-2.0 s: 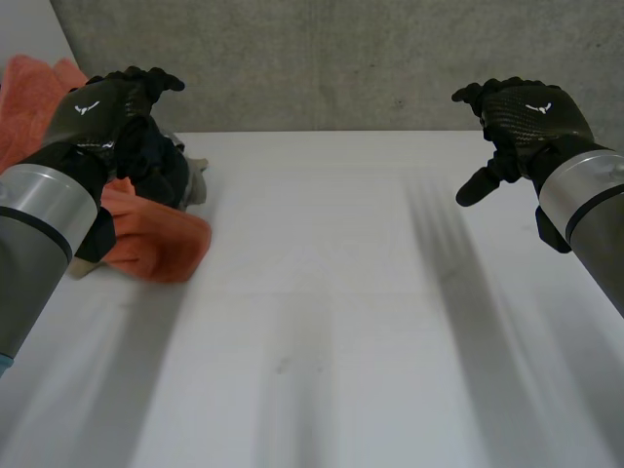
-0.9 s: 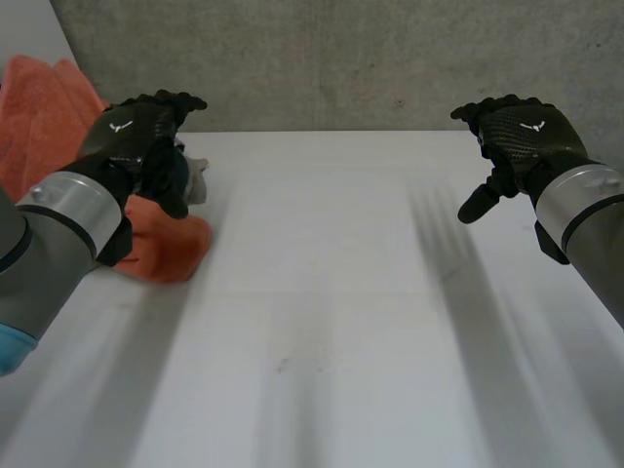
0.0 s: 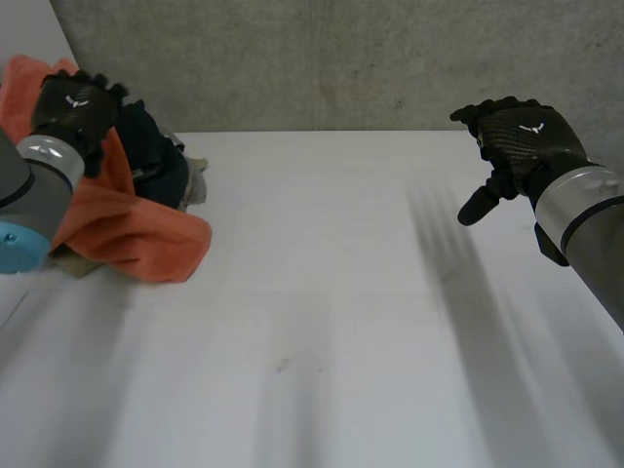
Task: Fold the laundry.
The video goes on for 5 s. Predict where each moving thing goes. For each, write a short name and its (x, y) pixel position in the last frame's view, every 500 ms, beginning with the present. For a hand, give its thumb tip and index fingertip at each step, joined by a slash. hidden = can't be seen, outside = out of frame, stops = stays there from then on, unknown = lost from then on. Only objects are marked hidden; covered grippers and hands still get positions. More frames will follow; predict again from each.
orange towel: (88, 180) (97, 180) (327, 297) (327, 295) (324, 260) (322, 224) (315, 271) (310, 308) (310, 308) (316, 250) (321, 206)
left robot hand: (93, 173)/(126, 92) (80, 132)/(93, 97) (289, 246)/(309, 207) (229, 243)/(270, 157) (214, 217)/(252, 147) (198, 191)/(234, 137) (197, 220)/(238, 158) (198, 253)/(243, 187) (210, 299)/(252, 250) (181, 211)/(206, 181) (183, 192)/(201, 165)
right robot hand: (463, 220)/(451, 117) (463, 223)/(450, 121) (464, 219)/(451, 116) (464, 314)/(424, 225) (478, 244)/(454, 187) (492, 174)/(485, 149) (469, 275)/(430, 226) (443, 350)/(385, 288) (408, 318)/(382, 291) (552, 205)/(538, 166) (569, 160)/(560, 125)

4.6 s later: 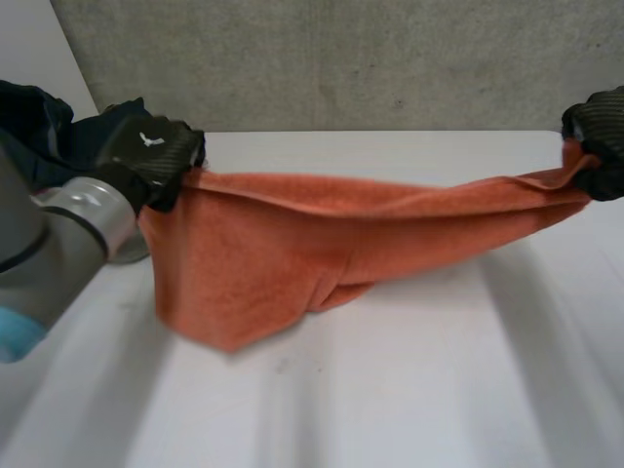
orange towel: (317, 239) (322, 197) (327, 156) (331, 244) (332, 244) (338, 245) (359, 250) (376, 255) (378, 262) (380, 268) (398, 255)
left robot hand: (175, 193)/(197, 168) (185, 192)/(202, 164) (195, 191)/(208, 161) (184, 288)/(217, 238) (180, 310)/(212, 269) (207, 301)/(227, 263) (147, 275)/(169, 244) (108, 258)/(130, 233) (150, 282)/(173, 250) (193, 305)/(215, 268) (177, 248)/(199, 218)
right robot hand: (581, 182)/(569, 141) (566, 155)/(558, 121) (552, 127)/(546, 100) (546, 253)/(540, 231) (545, 257)/(539, 235) (544, 260)/(538, 239) outside outside outside (575, 237)/(565, 214) outside

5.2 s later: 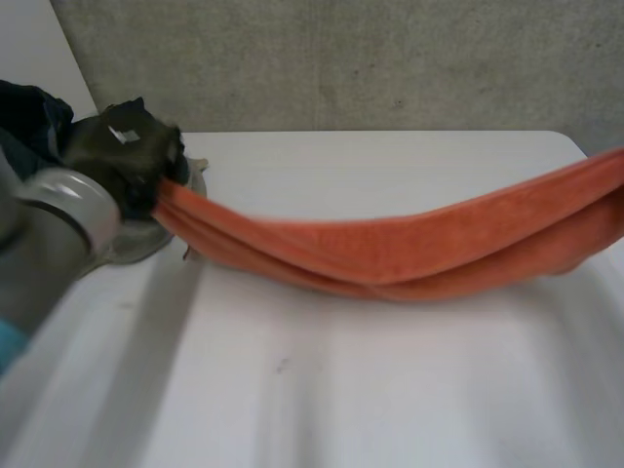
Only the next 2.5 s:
orange towel: (409, 244) (380, 246) (356, 29) (358, 137) (360, 245) (361, 310)
left robot hand: (156, 203)/(176, 180) (148, 182)/(169, 159) (125, 31)/(131, 10) (141, 151)/(162, 116) (158, 271)/(194, 223) (168, 343)/(213, 287)

